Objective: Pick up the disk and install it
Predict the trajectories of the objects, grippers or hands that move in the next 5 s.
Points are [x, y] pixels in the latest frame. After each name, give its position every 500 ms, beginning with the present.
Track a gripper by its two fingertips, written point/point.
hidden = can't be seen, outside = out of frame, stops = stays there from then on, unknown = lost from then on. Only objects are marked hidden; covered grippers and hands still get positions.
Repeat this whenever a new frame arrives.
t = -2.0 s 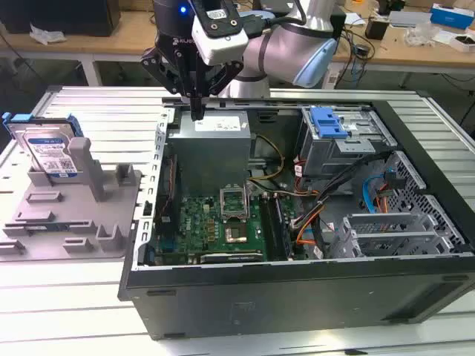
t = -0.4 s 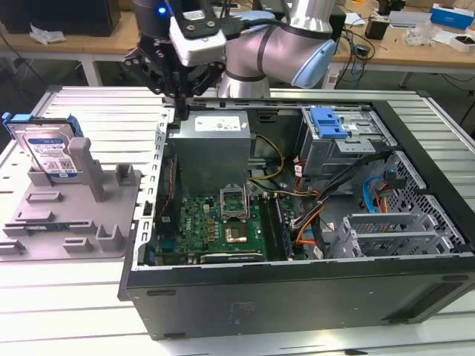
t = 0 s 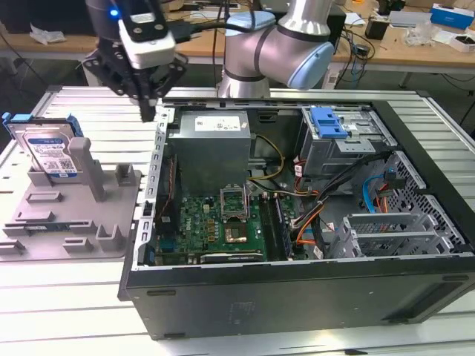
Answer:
gripper: [149, 117]/[148, 117] [128, 117]/[128, 117] [103, 118]/[103, 118] [86, 117]/[85, 117] [72, 116]/[71, 116] [60, 114]/[59, 114] [49, 112]/[49, 112] [36, 108]/[36, 108] stops

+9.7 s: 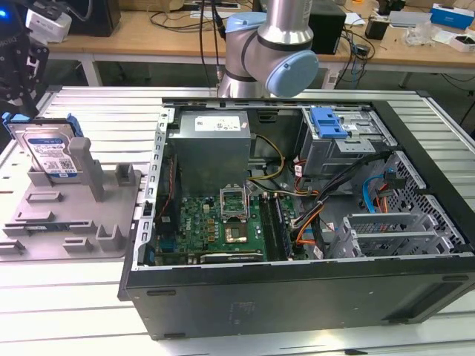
gripper: [31, 114]/[30, 114] [31, 115]/[31, 115] [34, 114]/[30, 118] [38, 110]/[28, 123] [39, 110]/[29, 124] [39, 110]/[29, 124] [40, 110]/[28, 124] [42, 107]/[30, 121] [39, 105]/[27, 118] [29, 105]/[17, 118] [25, 106]/[12, 119]

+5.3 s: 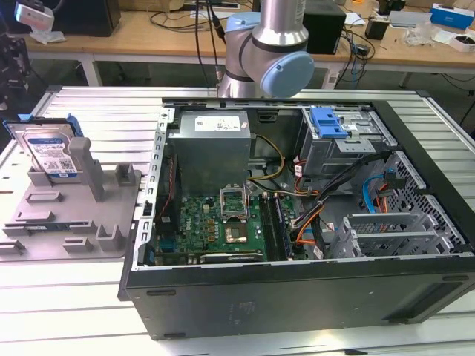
gripper: [27, 106]/[14, 119] [27, 107]/[14, 119] [27, 108]/[15, 121] [28, 110]/[15, 123] [29, 112]/[16, 124] [29, 112]/[17, 125] [30, 112]/[17, 125] [30, 113]/[18, 125] [31, 114]/[19, 127] stops

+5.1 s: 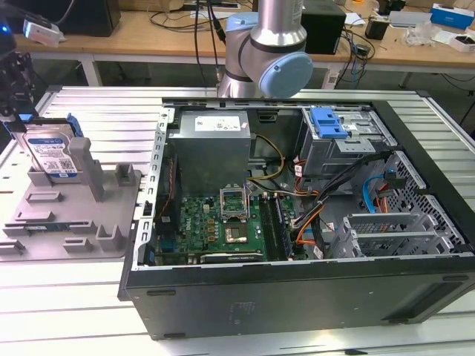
gripper: [32, 118]/[20, 130] [32, 120]/[21, 132] [33, 121]/[22, 133] [34, 121]/[23, 134] [34, 122]/[24, 135] [34, 124]/[24, 136] [34, 125]/[25, 137] [34, 128]/[26, 137] stops

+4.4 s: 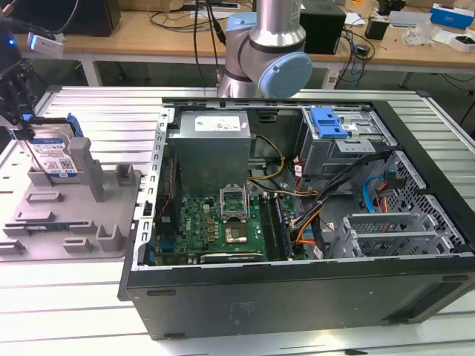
hard disk in blue caddy: [50, 150] [50, 150] [50, 151] [50, 151] [50, 150] [49, 149] [49, 148] [48, 145] [46, 140] [43, 134] [37, 122]
gripper: [34, 129]/[27, 138] [34, 129]/[27, 138] [34, 129]/[27, 138] [33, 130]/[26, 139] [33, 130]/[26, 139] [34, 129]/[28, 138] [34, 128]/[28, 137] [32, 124]/[25, 133] [29, 119]/[22, 128] [22, 107]/[15, 116] [15, 94]/[7, 103]

